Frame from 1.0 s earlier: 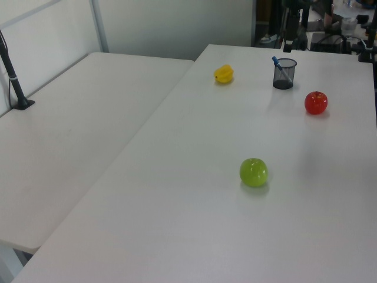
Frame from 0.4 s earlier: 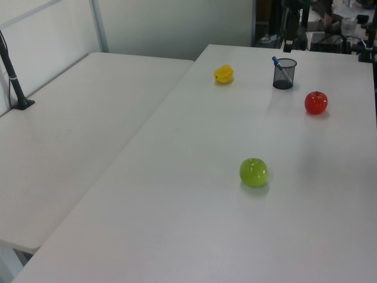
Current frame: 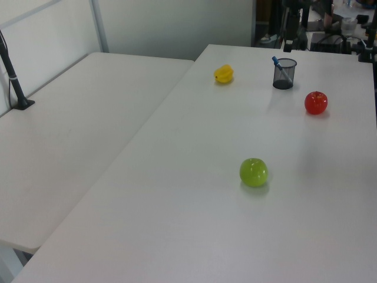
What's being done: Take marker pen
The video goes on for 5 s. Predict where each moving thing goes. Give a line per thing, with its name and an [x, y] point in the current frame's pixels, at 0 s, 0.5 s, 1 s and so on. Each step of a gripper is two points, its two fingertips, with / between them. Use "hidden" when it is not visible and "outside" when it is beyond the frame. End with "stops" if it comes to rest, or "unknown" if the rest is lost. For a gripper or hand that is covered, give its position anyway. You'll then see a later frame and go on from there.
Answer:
gripper: [287, 41]/[286, 51] [287, 41]/[286, 50] [289, 36]/[287, 45] [286, 19]/[280, 28] [286, 9]/[277, 18] [279, 20]/[271, 28] [276, 35]/[270, 41] [276, 45]/[271, 51] [275, 54]/[271, 61] [274, 59]/[272, 63] [274, 60]/[272, 62]

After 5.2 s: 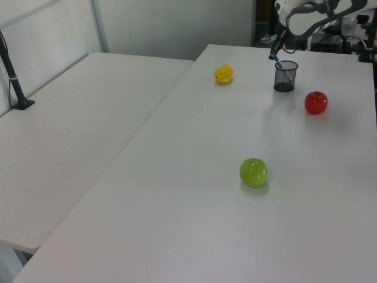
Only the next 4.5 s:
blue and white marker pen: [283, 70] [282, 40] [282, 39] [287, 64] [289, 99] [286, 135] [275, 153] [270, 159] stops
gripper: [273, 56]/[271, 59] [274, 26]/[272, 29] [272, 19]/[270, 21] [268, 46]/[267, 48] [275, 84]/[274, 86] [266, 120]/[265, 123] [253, 140]/[252, 143] [251, 137]/[248, 146] [250, 109]/[246, 119] [281, 60]/[276, 70]

